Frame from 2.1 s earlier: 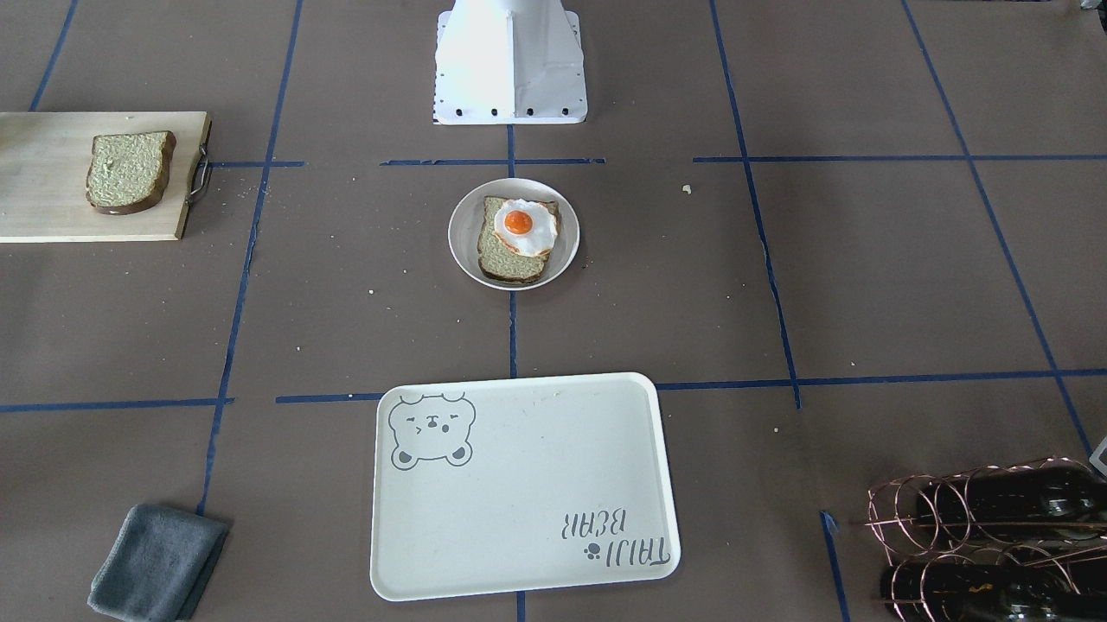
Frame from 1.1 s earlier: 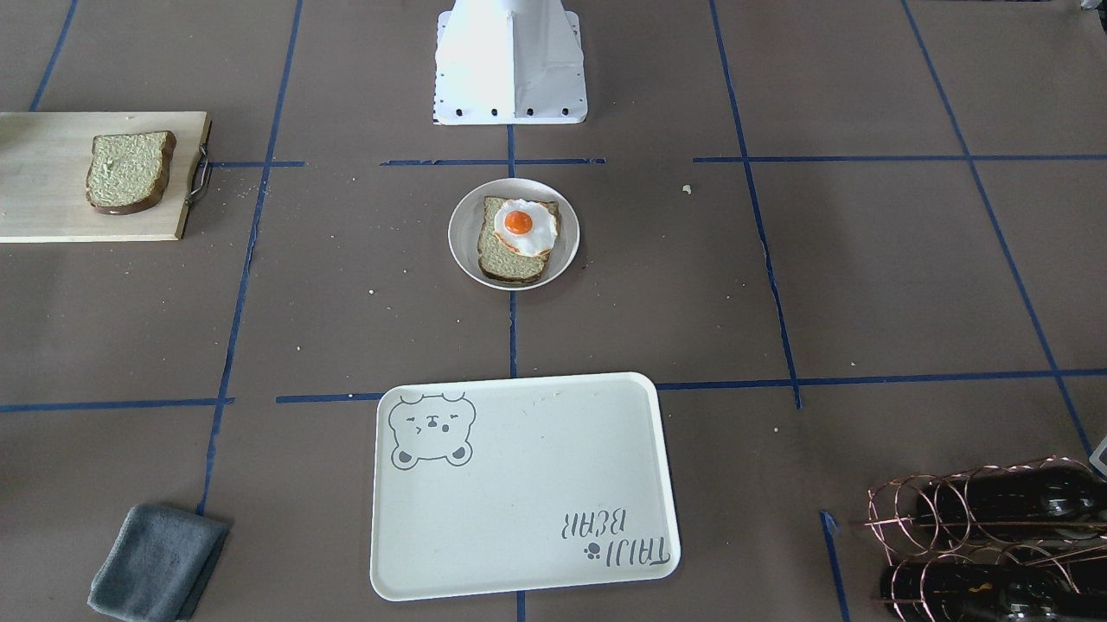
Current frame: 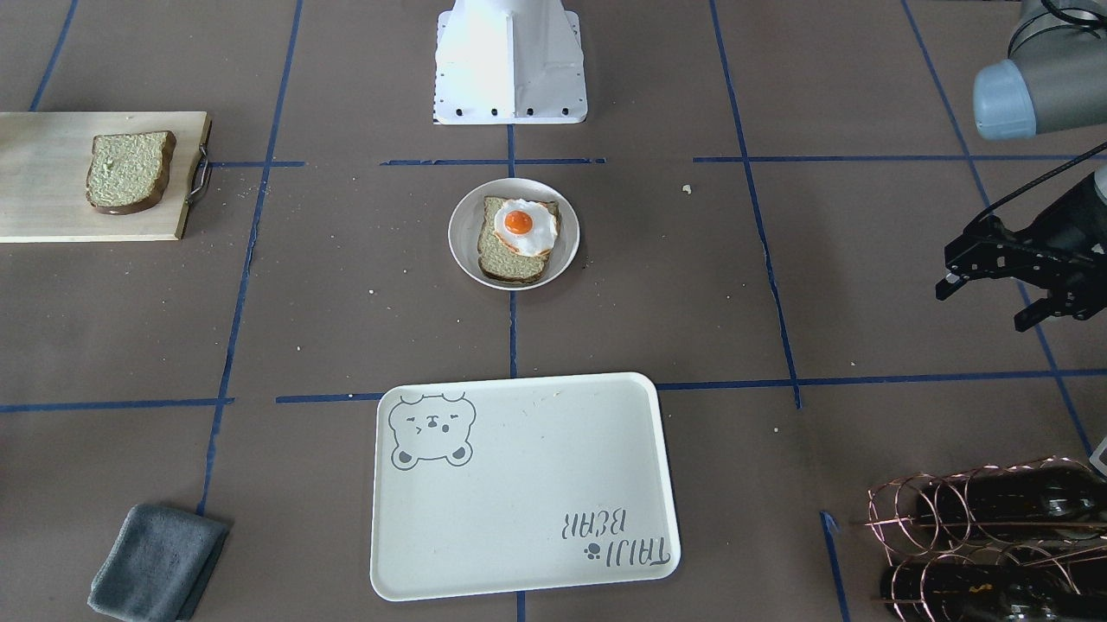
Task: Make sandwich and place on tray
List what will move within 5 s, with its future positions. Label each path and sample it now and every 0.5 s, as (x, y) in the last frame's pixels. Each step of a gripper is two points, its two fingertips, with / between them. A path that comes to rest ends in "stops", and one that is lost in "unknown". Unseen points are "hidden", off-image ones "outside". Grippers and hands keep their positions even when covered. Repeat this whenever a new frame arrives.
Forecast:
plain bread slice: (130, 171) (130, 171) (130, 171) (130, 171) (130, 171) (132, 166) (134, 161) (140, 161) (153, 174) (167, 186) (282, 201)
robot's right gripper: outside (53, 173)/outside (100, 171)/(46, 177) (117, 165)/(64, 173) (114, 168)/(82, 173) (114, 168)/(89, 172) (110, 168)/(97, 170) (110, 152)/(101, 154) (104, 150)/(100, 151) (130, 179)/(126, 181) (256, 234)/(252, 236)

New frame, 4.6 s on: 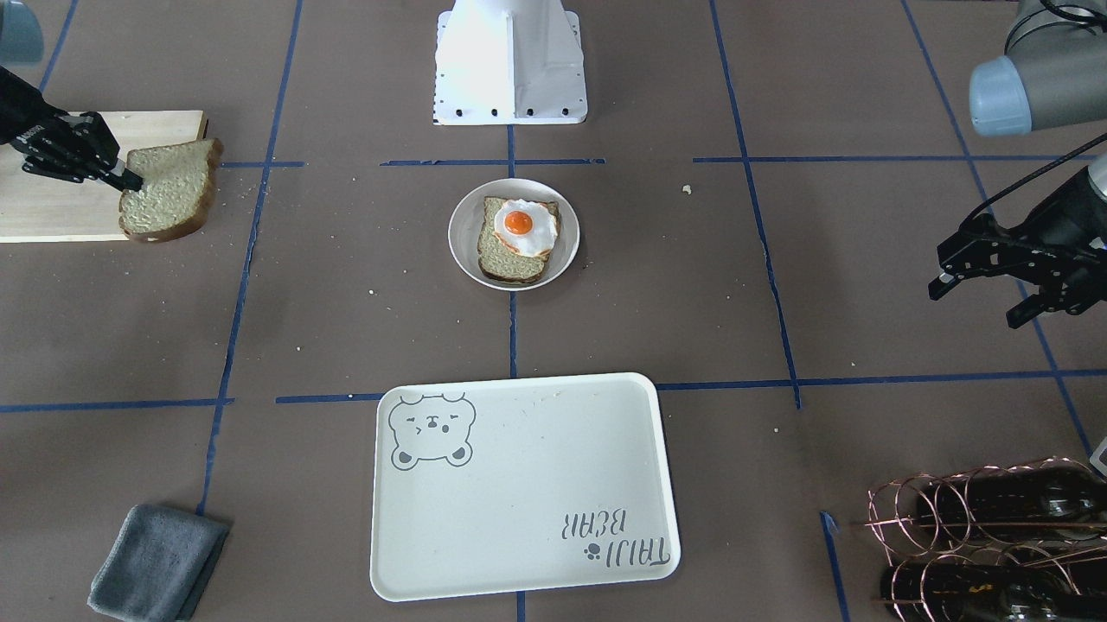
plain bread slice: (169, 188) (304, 204) (439, 219) (509, 228) stops
robot's left gripper: (1006, 321)/(933, 295) (1006, 322)/(933, 296) (1006, 323)/(934, 296) (1007, 323)/(934, 297) (1007, 323)/(934, 297) (976, 324)/(905, 299) (838, 310)/(775, 291) (698, 280)/(641, 270) (620, 246)/(578, 241) (587, 234)/(559, 231) (572, 234)/(566, 233)
robot's right gripper: (143, 191)/(139, 193) (289, 237)/(284, 239) (448, 222)/(443, 224) (489, 231)/(484, 232) (496, 227)/(491, 228) (500, 232)/(464, 238) (434, 274)/(374, 279) (299, 301)/(228, 313) (145, 329)/(67, 347) (86, 342)/(8, 359) (78, 342)/(1, 358)

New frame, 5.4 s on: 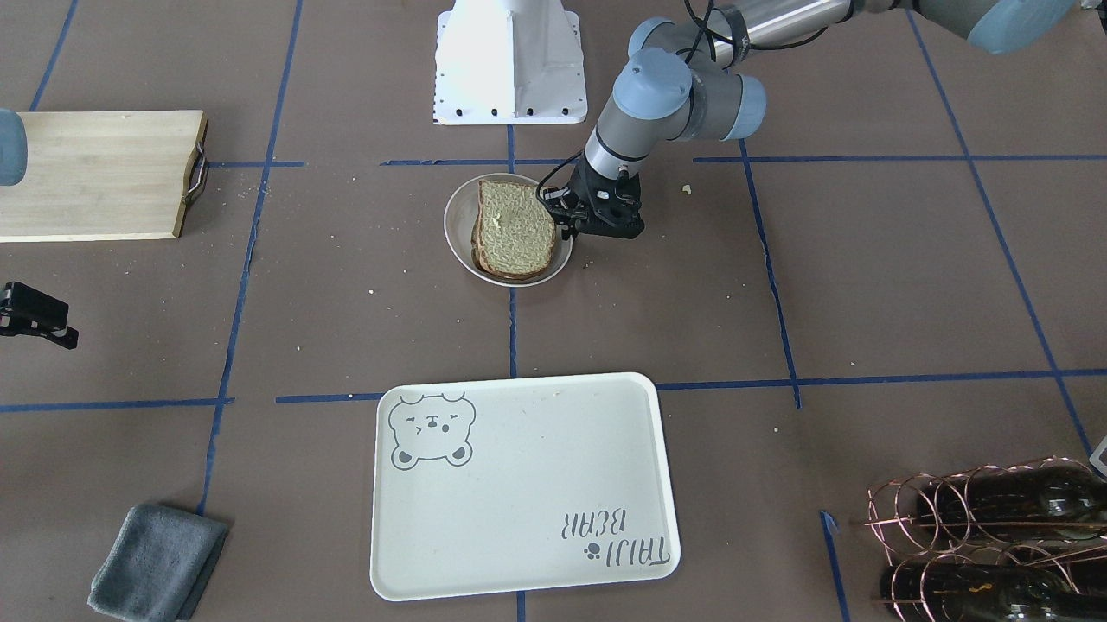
plain bread slice: (514, 228) (506, 236) (511, 275) (523, 336) (534, 405) (543, 486) (539, 495) stops
round white plate: (509, 230) (505, 237) (510, 274) (521, 330) (528, 397) (529, 480) (527, 490) stops
bread slice with egg topping: (510, 235) (505, 242) (510, 280) (521, 338) (528, 402) (528, 475) (525, 486) stops
robot's left gripper: (567, 238)/(564, 237) (564, 238)/(561, 238) (571, 245)/(569, 245) (598, 290)/(595, 290) (590, 353)/(588, 355) (572, 414)/(570, 416) (569, 419)/(564, 427) (629, 362)/(593, 380) (747, 340)/(689, 343) (951, 342)/(874, 335) outside/(1061, 283)
robot's right gripper: (73, 342)/outside (68, 343)/outside (46, 342)/outside outside outside outside outside outside outside outside outside

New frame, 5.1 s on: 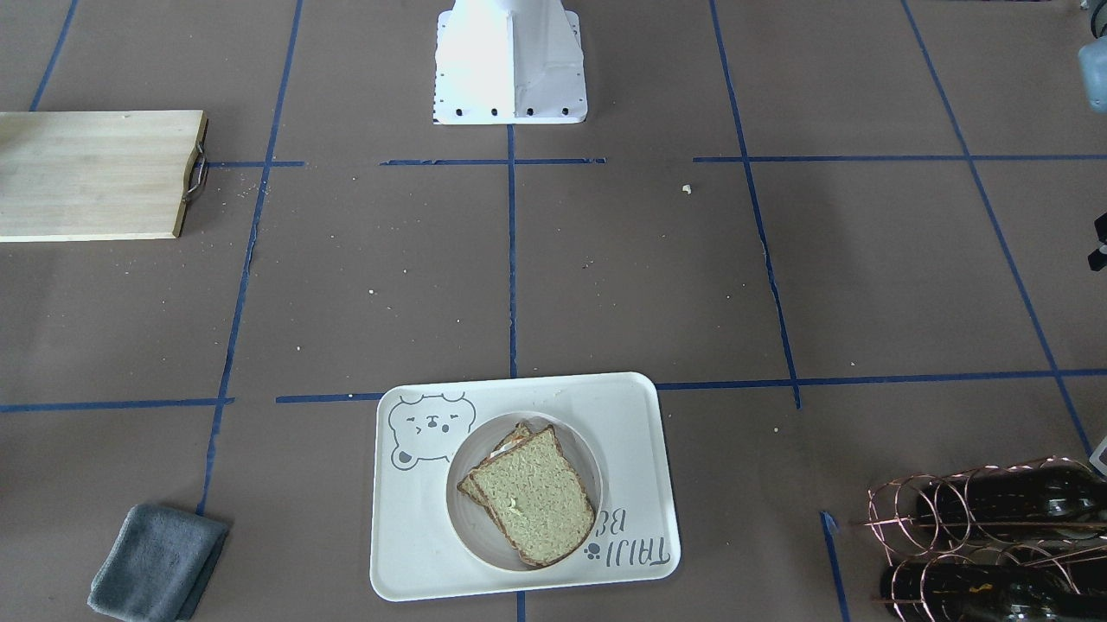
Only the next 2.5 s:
robot's left gripper: outside/(1092, 266) outside outside outside stops

